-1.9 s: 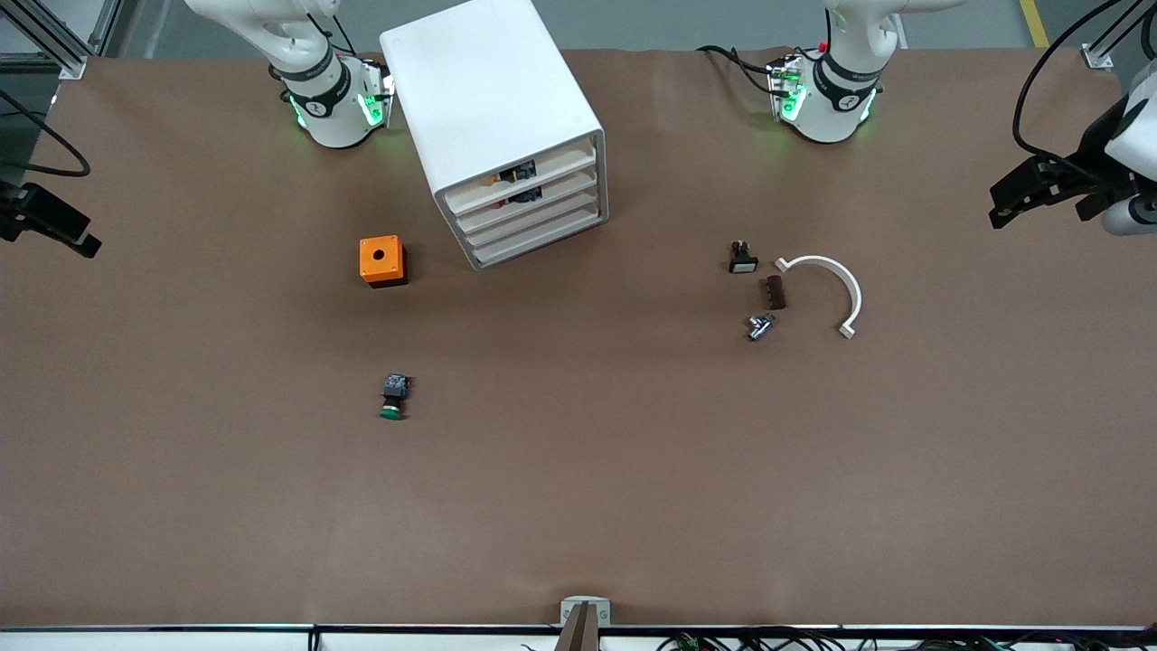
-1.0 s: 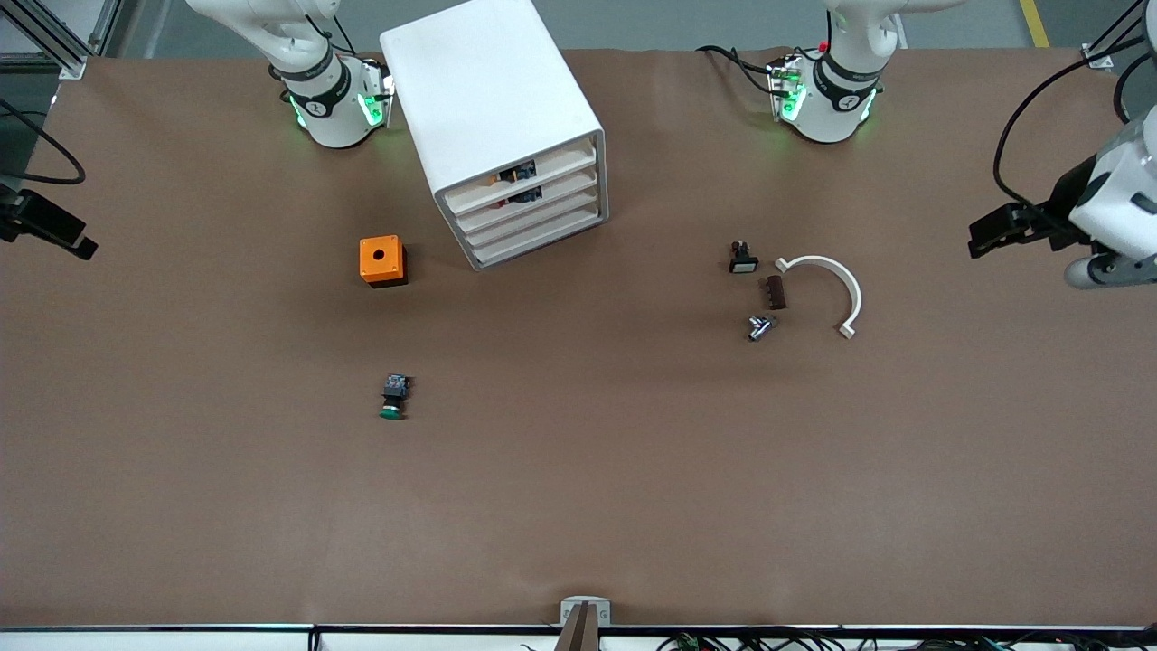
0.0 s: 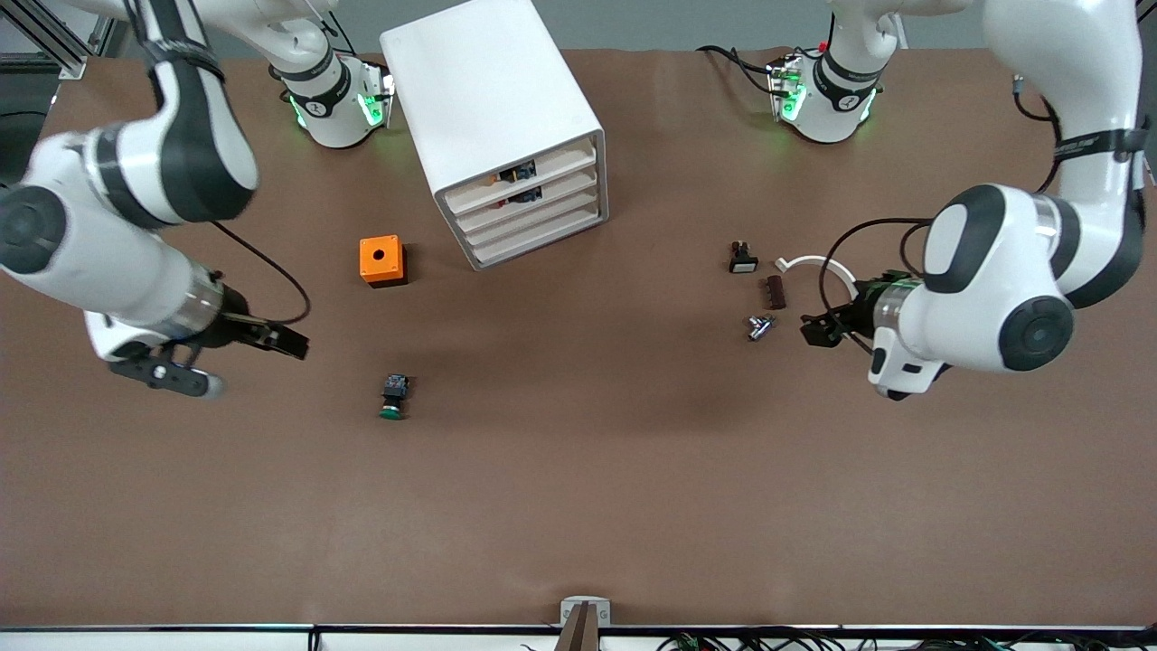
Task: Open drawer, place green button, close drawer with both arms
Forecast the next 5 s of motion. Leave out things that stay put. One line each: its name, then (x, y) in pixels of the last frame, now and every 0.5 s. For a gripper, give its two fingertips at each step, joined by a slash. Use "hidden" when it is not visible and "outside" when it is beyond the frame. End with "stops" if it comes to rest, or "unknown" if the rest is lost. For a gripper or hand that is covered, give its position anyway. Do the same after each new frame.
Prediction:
green push button: (394, 396) (394, 396) (394, 396) (394, 396) (394, 396) (394, 396) (387, 397) (385, 394) (426, 374) (480, 336) (529, 298)
white cabinet drawer: (523, 195) (523, 195) (523, 195) (523, 195) (523, 195) (523, 195) (525, 200) (541, 233) (547, 248) stops
robot's left gripper: (803, 321)/(849, 288) (722, 314)/(757, 273) (654, 296)/(670, 253) (597, 276)/(598, 235) (555, 246)/(549, 217) (545, 225)/(539, 201) (544, 220)/(542, 214) (571, 272)/(570, 266) (581, 303)/(578, 285) (618, 358)/(609, 313) (653, 382)/(646, 330)
robot's right gripper: (251, 339)/(306, 354) (346, 373)/(393, 389) (353, 385)/(399, 399) (362, 390)/(406, 403) (372, 387)/(413, 399) (384, 387)/(406, 393) (382, 383)/(402, 390) (381, 378)/(400, 390) (428, 356)/(445, 371) (499, 313)/(513, 331) (541, 281)/(551, 299)

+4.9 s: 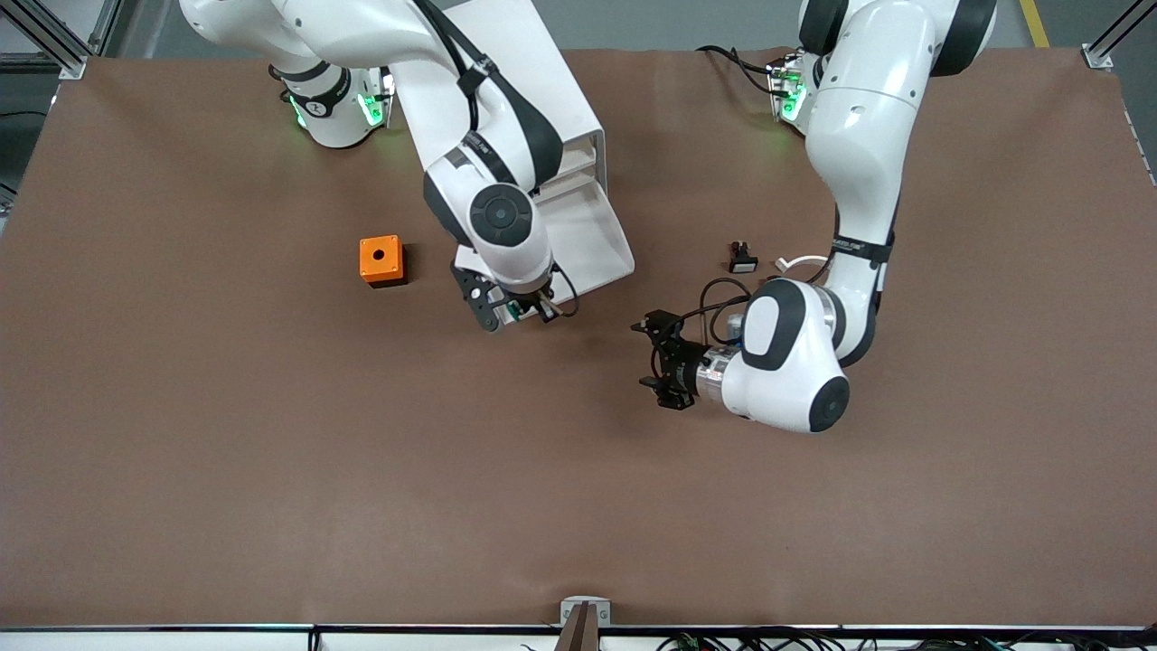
green push button: (521, 304) (550, 282) (553, 286) (553, 286) (553, 286) (553, 286) (553, 286) hidden hidden hidden hidden
white cabinet drawer: (548, 250) (548, 250) (548, 250) (548, 250) (548, 250) (548, 250) (548, 250) (541, 235) (534, 219) (527, 204) (523, 195)
robot's left gripper: (641, 378)/(633, 328) (684, 387)/(683, 333) (714, 406)/(715, 346) (794, 405)/(808, 344) (746, 386)/(783, 341) (624, 362)/(668, 335) (579, 330)/(624, 311) (549, 308)/(594, 296) (518, 270)/(562, 257) (504, 251)/(547, 236) (537, 312)/(578, 288)
robot's right gripper: (530, 288)/(541, 306) (556, 268)/(565, 287) (552, 257)/(568, 296) (494, 275)/(519, 320) (369, 305)/(414, 339) (241, 312)/(295, 334) (140, 301)/(201, 310) (90, 257)/(161, 259) (83, 247)/(157, 248) (62, 250)/(141, 253) (64, 250)/(142, 253)

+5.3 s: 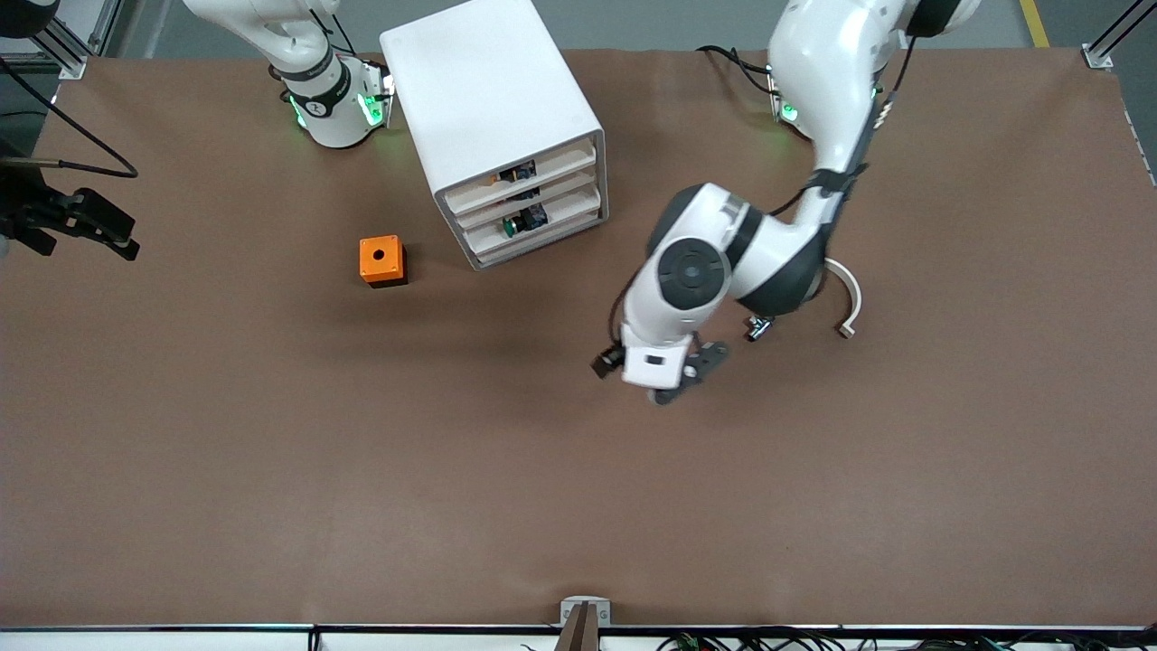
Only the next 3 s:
robot's left gripper: (612, 368)/(655, 335) (787, 396)/(836, 359) (967, 365)/(1028, 338) (1024, 306)/(1093, 287) (1008, 250)/(1081, 240) (989, 238)/(1062, 231) (980, 223)/(1054, 217)

